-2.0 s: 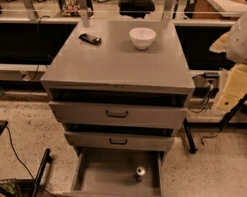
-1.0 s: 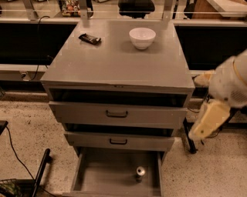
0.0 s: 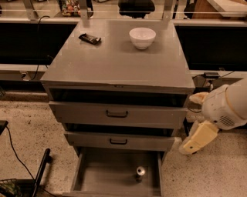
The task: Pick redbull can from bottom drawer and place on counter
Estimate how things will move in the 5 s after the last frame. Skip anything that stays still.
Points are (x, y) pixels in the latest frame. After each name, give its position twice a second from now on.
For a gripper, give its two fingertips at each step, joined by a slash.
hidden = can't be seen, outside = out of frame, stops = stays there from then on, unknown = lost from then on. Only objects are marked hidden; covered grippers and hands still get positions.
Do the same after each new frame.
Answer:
robot gripper: (183, 150)/(191, 98) (162, 179)/(172, 130) (153, 182)/(168, 138) (152, 185)/(166, 141) (151, 192)/(164, 151) (149, 195)/(161, 159) (147, 195)/(158, 163) (146, 195)/(158, 160) (147, 192)/(158, 160) (147, 190)/(157, 160) (143, 187)/(153, 159)

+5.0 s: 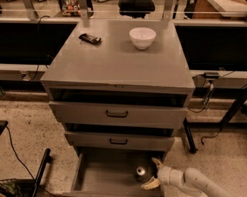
blue and silver Red Bull can: (140, 174) (140, 174) (140, 174) (140, 173) (140, 172) (143, 168) (146, 168) (149, 165) (149, 164) (150, 159) (149, 153)
robot gripper: (143, 187)/(153, 159) (140, 184)/(150, 159) (139, 181)/(148, 160) (139, 176)/(143, 164) (139, 175)/(141, 166) (141, 171)/(144, 162) (145, 173)/(146, 160) (148, 171)/(149, 157) (149, 169)/(149, 155) (149, 165)/(149, 149) (150, 159)/(147, 141)

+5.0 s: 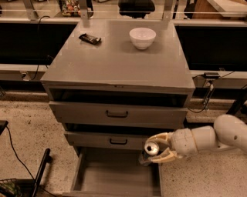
blue and silver Red Bull can: (149, 153) (150, 135) (150, 112) (152, 83) (157, 61) (162, 52) (164, 59) stops
robot gripper: (150, 159)/(147, 141) (150, 140)/(147, 120) (150, 117)/(147, 96) (152, 84)/(151, 64) (156, 60)/(157, 44) (160, 49)/(163, 36) (162, 55)/(164, 45) (160, 56)/(164, 45) (159, 58)/(164, 44) (160, 63)/(171, 39) (164, 62)/(175, 34)

